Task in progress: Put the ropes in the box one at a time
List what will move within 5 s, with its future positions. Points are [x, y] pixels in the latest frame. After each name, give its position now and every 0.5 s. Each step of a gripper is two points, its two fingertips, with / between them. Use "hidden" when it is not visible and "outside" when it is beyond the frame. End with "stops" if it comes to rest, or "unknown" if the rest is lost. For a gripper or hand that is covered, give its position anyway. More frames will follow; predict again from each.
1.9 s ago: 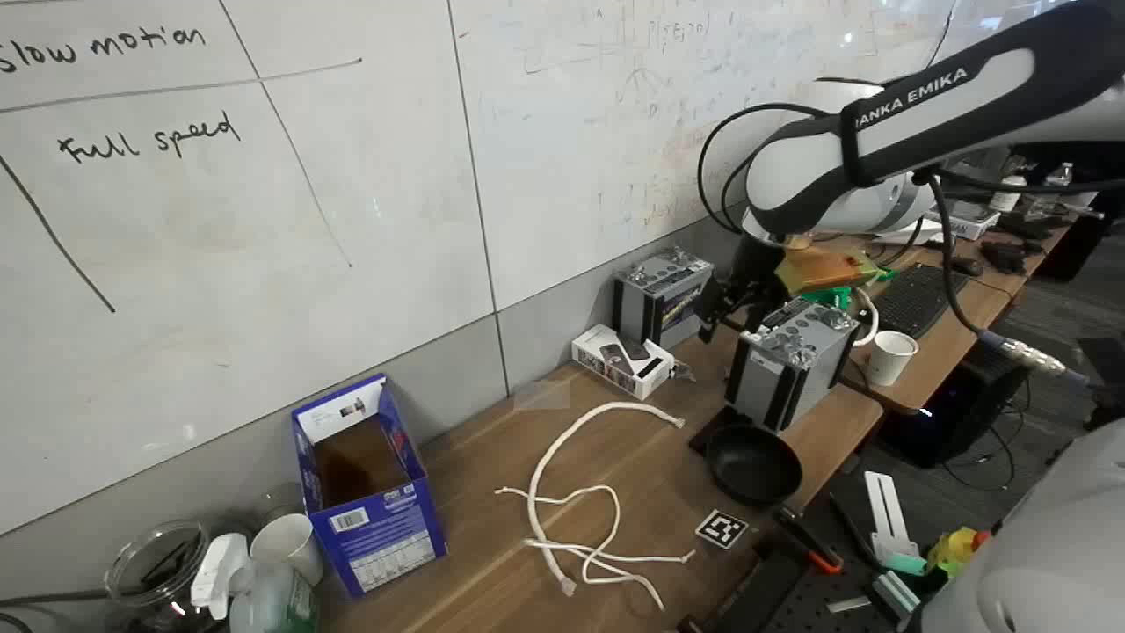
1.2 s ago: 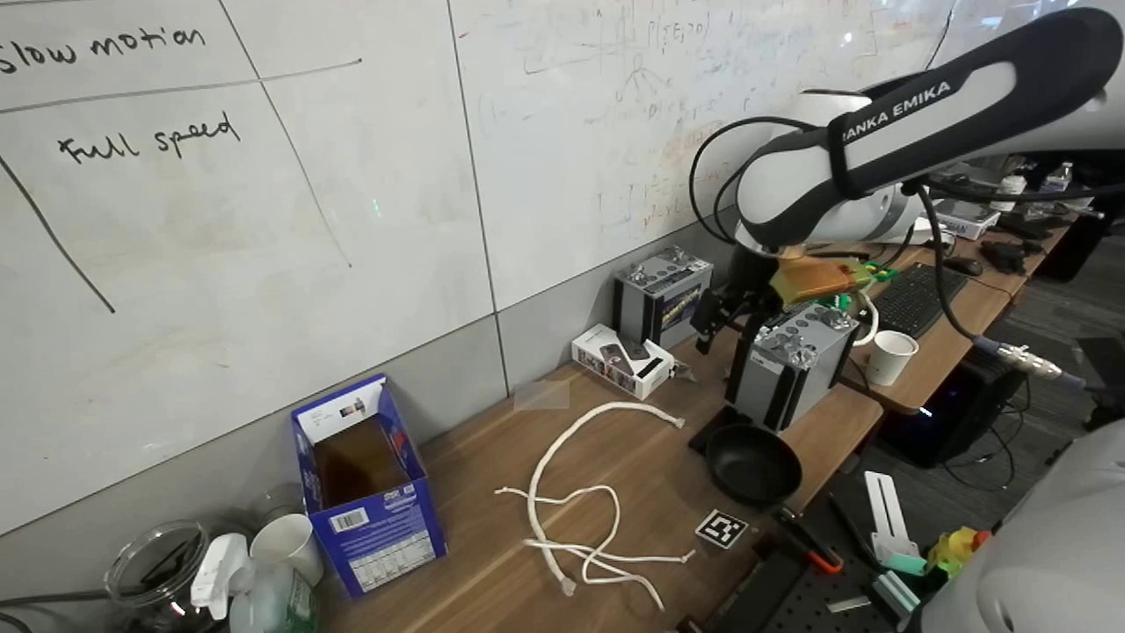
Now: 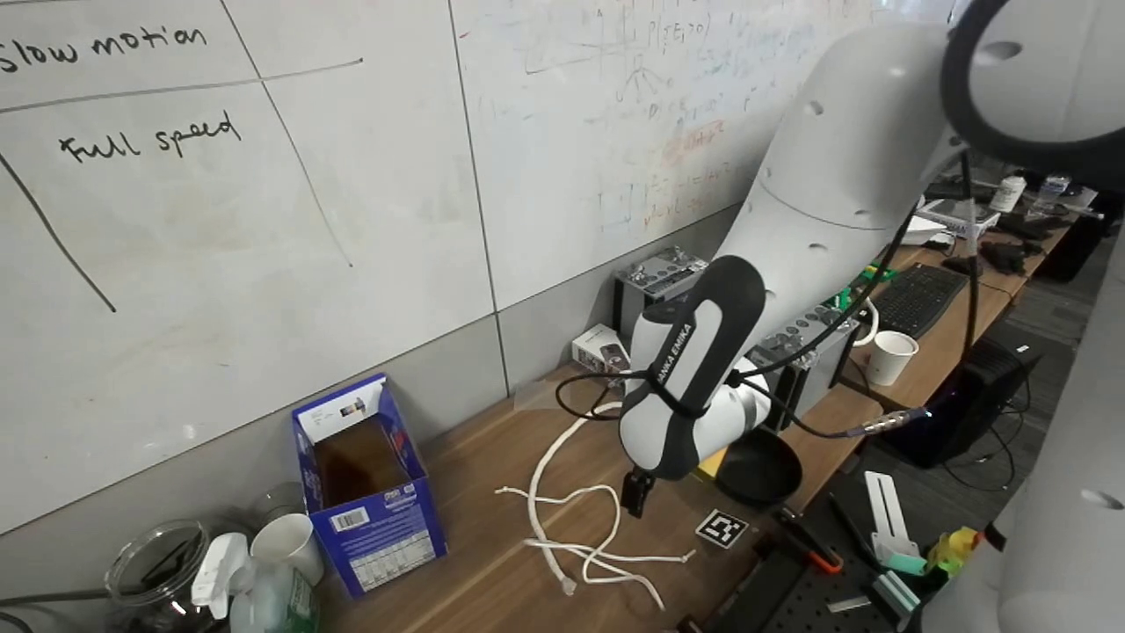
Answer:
gripper: [657, 473]/[636, 512] [635, 500]/[617, 538] [631, 515]/[615, 551] [625, 531]/[613, 570] [622, 536]/[613, 580] [615, 540]/[607, 586] [615, 541]/[608, 587] [619, 540]/[612, 588] [619, 542]/[613, 591] [620, 544]/[614, 592] [617, 556]/[614, 577]

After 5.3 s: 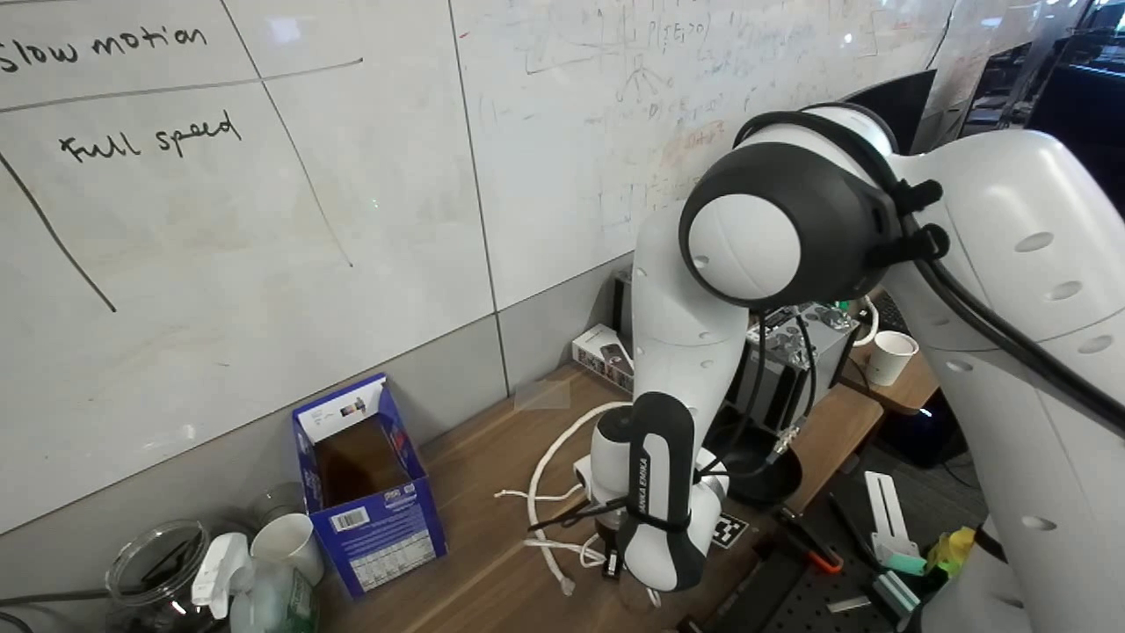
long thin white rope: [594, 535] [582, 513] [562, 473] [518, 428] [474, 412] [438, 416] [413, 428] [401, 440] [392, 446] [402, 447] [406, 455]
short thin white rope: [610, 556] [602, 525] [589, 466] [540, 388] [482, 363] [427, 360] [386, 385] [365, 419] [352, 440] [368, 451] [374, 460]
thick white rope: [573, 471] [578, 468] [592, 459] [575, 427] [556, 440] stops
gripper: [615, 563]/[614, 570] [608, 543]/[606, 548] [590, 452]/[587, 455] [538, 366]/[534, 367] [473, 346]/[468, 347] [419, 335]/[413, 336] [373, 358]/[366, 360] [351, 404]/[344, 406] [341, 419]/[334, 420] [361, 430]/[355, 431] [370, 439]/[364, 441]

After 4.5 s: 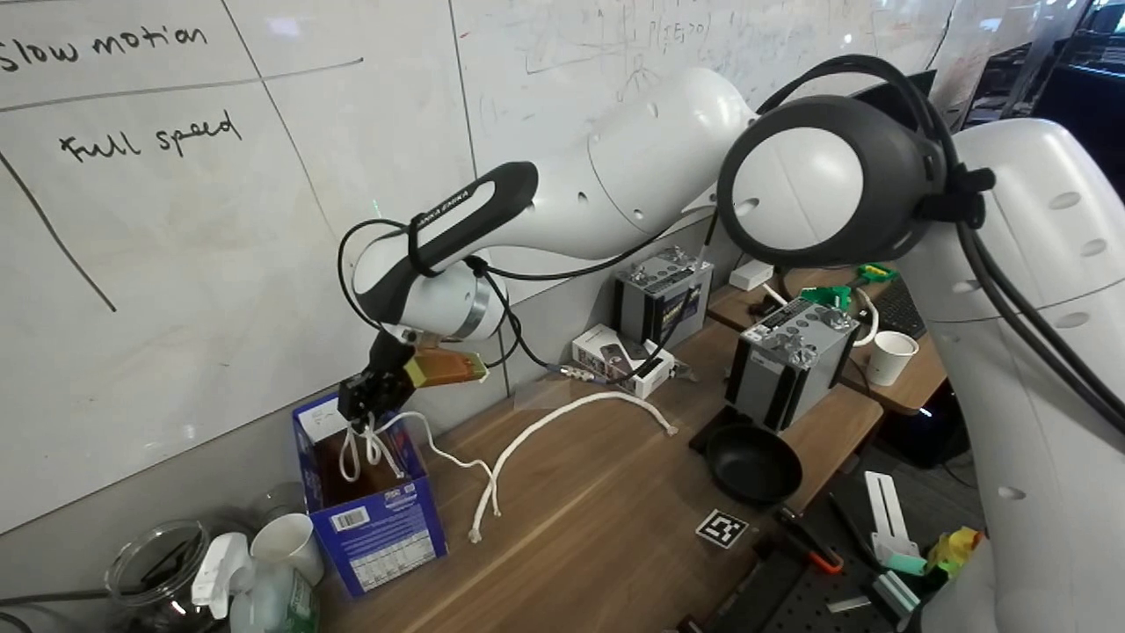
long thin white rope: [403, 448] [406, 455] [415, 468] [430, 483] [444, 479] [466, 462] [493, 443] [507, 434] [516, 429] [525, 424] [526, 422]
short thin white rope: [369, 452] [374, 460] [376, 480] hidden hidden hidden hidden hidden hidden hidden hidden
thick white rope: [556, 440] [556, 440] [556, 440] [556, 440] [560, 441] [564, 441] [577, 443] [585, 444] [589, 444] stops
blue cardboard box: [367, 487] [367, 487] [369, 485] [379, 494] [397, 486] [414, 474] [444, 458] [459, 451] [467, 448] stops
gripper: [363, 430]/[357, 432] [370, 440]/[364, 441] [371, 476]/[365, 479] [386, 517]/[380, 521] [414, 497]/[409, 502] [450, 454]/[445, 458] [493, 433]/[489, 437] [527, 426]/[522, 430] [526, 419]/[507, 433] [530, 380]/[491, 405] [556, 315]/[512, 333]

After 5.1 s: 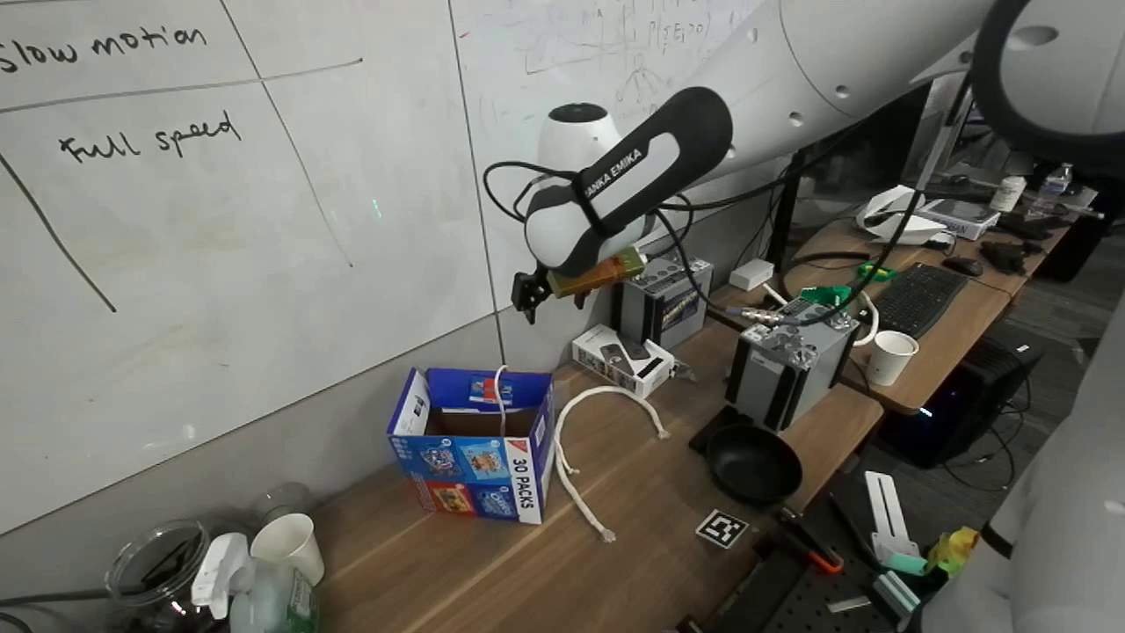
gripper: [576, 305]/[532, 319] [631, 310]/[587, 314] [631, 353]/[591, 350] [617, 376]/[580, 370] [611, 389]/[577, 380] [605, 403]/[572, 393] [599, 404]/[567, 394] [596, 404]/[565, 394] [586, 401]/[570, 396] [581, 400]/[575, 399] [569, 388]/[563, 387]

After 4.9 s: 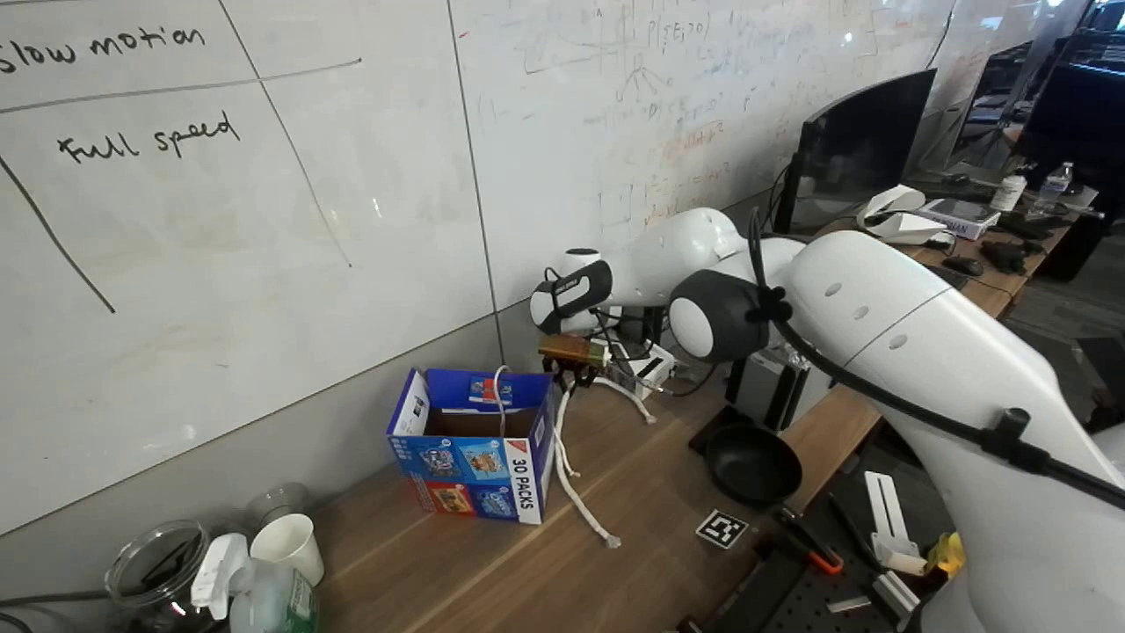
thick white rope: [591, 441] [574, 412] [546, 373] [517, 333] [491, 301] [482, 316] [473, 331] [482, 358] [487, 382] [496, 392] [502, 407]
gripper: [574, 396]/[568, 395] [557, 353]/[551, 351] [542, 299]/[535, 297] [509, 262]/[500, 259] [473, 244]/[463, 241] [445, 243]/[434, 240] [457, 259]/[446, 257] [466, 303]/[456, 301] [472, 332]/[463, 330] [484, 345]/[475, 343] [494, 369]/[485, 367]

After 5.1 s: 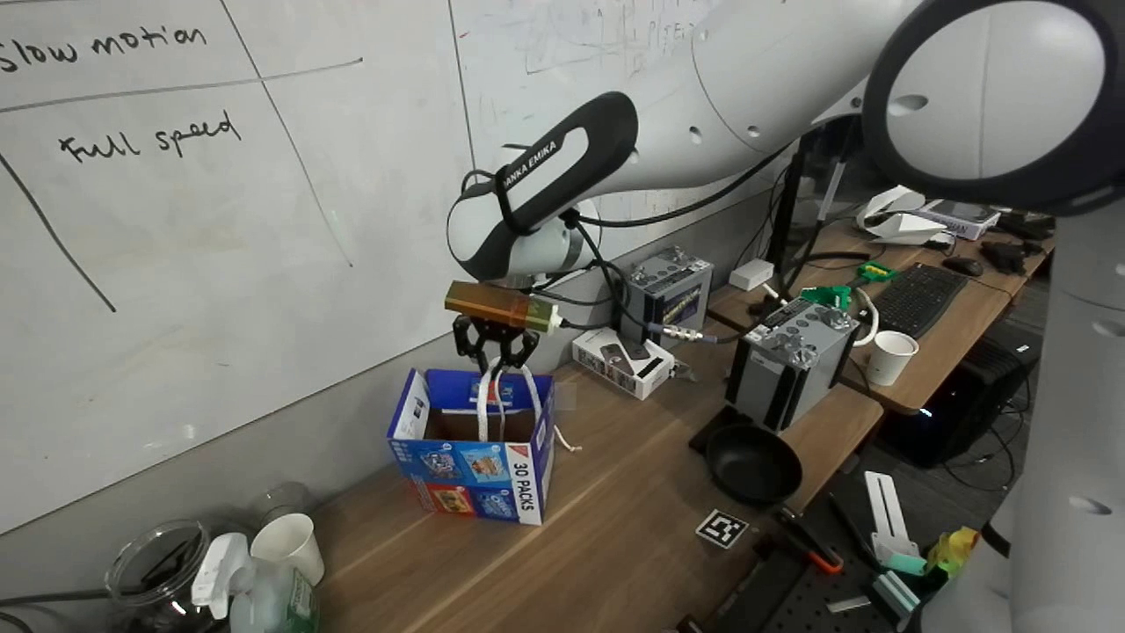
thick white rope: [503, 411] [499, 431] [498, 436] stops
gripper: [495, 378]/[486, 376] [506, 413]/[498, 411] [526, 423]/[496, 419] [532, 368]/[486, 359] [548, 362]/[506, 353] [551, 385]/[510, 378] [535, 384]/[492, 378] [523, 371]/[478, 366] stops

